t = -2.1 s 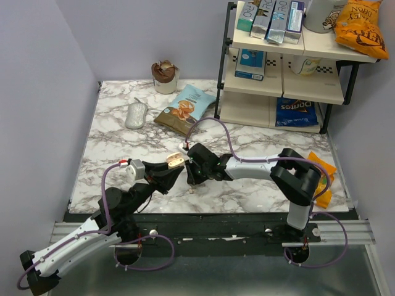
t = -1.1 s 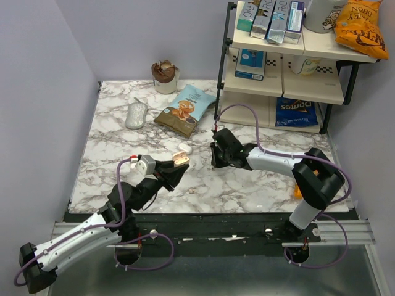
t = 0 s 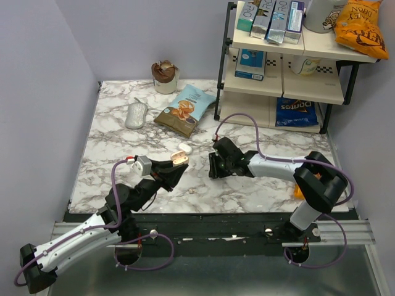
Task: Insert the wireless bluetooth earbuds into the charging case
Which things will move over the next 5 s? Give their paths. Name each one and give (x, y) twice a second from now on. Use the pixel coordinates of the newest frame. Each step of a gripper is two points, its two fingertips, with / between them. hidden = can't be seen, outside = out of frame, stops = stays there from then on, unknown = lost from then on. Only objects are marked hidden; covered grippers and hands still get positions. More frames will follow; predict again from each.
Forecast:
robot's right gripper: (210, 175)/(217, 174) (210, 168)/(214, 167) (213, 164)/(218, 163) (211, 167)/(213, 165) (212, 165)/(222, 161) (210, 178)/(210, 178) (212, 170)/(212, 170) (214, 162)/(214, 162) (214, 156)/(221, 155) (205, 159)/(215, 157) (205, 160)/(213, 158)

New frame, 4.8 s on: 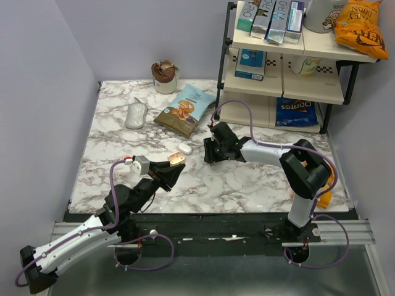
beige charging case: (177, 159) (177, 159) (176, 159) (175, 160) (174, 160) (174, 160) (174, 160) (178, 156) (187, 148) (205, 133) (223, 119)
robot's left gripper: (181, 161)/(184, 163) (181, 161)/(184, 163) (180, 161)/(184, 163) (179, 161)/(183, 164) (178, 161)/(181, 164) (178, 161)/(181, 164) (178, 161)/(181, 164) (180, 161)/(184, 163) (191, 150)/(195, 153) (215, 123)/(219, 128) (228, 119)/(232, 124)
robot's right gripper: (205, 160)/(214, 158) (205, 160)/(212, 158) (206, 160)/(213, 158) (207, 161)/(213, 160) (207, 161)/(213, 160) (208, 161)/(210, 161) (212, 164)/(214, 164) (218, 147)/(221, 147) (228, 119)/(231, 119) (237, 111)/(239, 109) (231, 112)/(233, 110)

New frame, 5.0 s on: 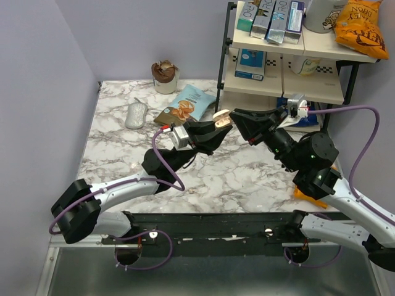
beige charging case: (223, 119) (224, 121) (225, 120) (225, 121) (226, 121) (226, 121) (226, 121) (227, 122) (227, 124) stops
robot's left gripper: (228, 119)/(231, 124) (230, 122)/(233, 127) (232, 121)/(235, 126) (232, 121)/(235, 126) (232, 121)/(235, 126) (232, 121)/(235, 127) (232, 122)/(235, 127) (232, 123)/(235, 128) (233, 125)/(236, 130) stops
robot's right gripper: (231, 112)/(234, 110) (227, 112)/(230, 109) (224, 116)/(226, 114) (223, 116)/(225, 114) (223, 116)/(225, 114) (225, 118)/(227, 115) (226, 120)/(228, 118) (227, 117)/(229, 115) (228, 114)/(230, 112) (227, 117)/(230, 116) (231, 120)/(233, 118)

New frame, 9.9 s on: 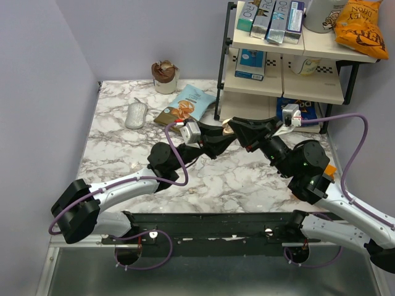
beige charging case: (230, 127) (230, 126) (230, 126) (206, 131) (177, 140) (166, 145) (161, 146) (156, 148) (158, 147) (160, 147) (161, 147)
beige earbud: hidden hidden hidden (194, 136) (181, 141) (170, 145) (165, 147) (160, 149) (162, 149) (164, 148) (165, 148)
beige earbud: (191, 191) (191, 191) (191, 191) (191, 191) (191, 191) hidden hidden hidden hidden (220, 166) (220, 166)
robot's left gripper: (236, 128)/(238, 133) (235, 128)/(238, 133) (235, 128)/(238, 133) (217, 131)/(220, 136) (174, 140)/(179, 144) (165, 147)/(170, 150) (162, 149)/(167, 152) (160, 149)/(165, 152) (160, 149)/(165, 152) (165, 148)/(169, 151) (165, 148)/(170, 150)
robot's right gripper: (230, 120)/(232, 118) (230, 123)/(232, 121) (227, 126)/(237, 119) (251, 129)/(264, 124) (206, 192)/(215, 183) (189, 196)/(198, 185) (189, 193)/(195, 186) (190, 190)/(192, 187) (200, 179)/(201, 179) (220, 161)/(221, 161) (218, 160)/(227, 161)

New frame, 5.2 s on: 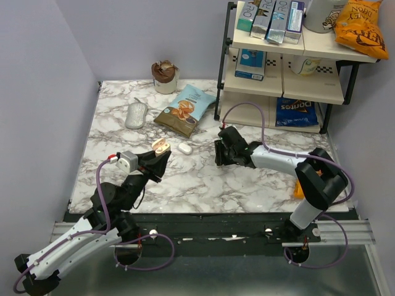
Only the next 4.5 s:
beige charging case: (161, 147) (163, 147) (163, 147) (162, 147) (162, 147) (163, 147) (163, 148) (163, 148) (168, 146) (192, 132)
beige earbud: (165, 148) (167, 149) (167, 149) (167, 149) (167, 149) (167, 149) (167, 149) (167, 149) (173, 147) (196, 133)
beige earbud: (220, 166) hidden hidden hidden hidden hidden hidden hidden hidden (230, 115)
robot's left gripper: (165, 148)/(170, 150) (167, 148)/(172, 151) (167, 148)/(172, 151) (167, 148)/(171, 151) (166, 148)/(171, 151) (167, 149)/(172, 151) (168, 149)/(172, 152) (168, 149)/(172, 152) (172, 148)/(177, 150) (196, 133)/(200, 136)
robot's right gripper: (216, 161)/(225, 160) (211, 166)/(219, 161) (213, 167)/(222, 161) (214, 167)/(220, 162) (213, 167)/(219, 163) (213, 168)/(220, 163) (214, 168)/(219, 165) (216, 168)/(219, 167) (216, 141)/(219, 140) (228, 115)/(230, 113)

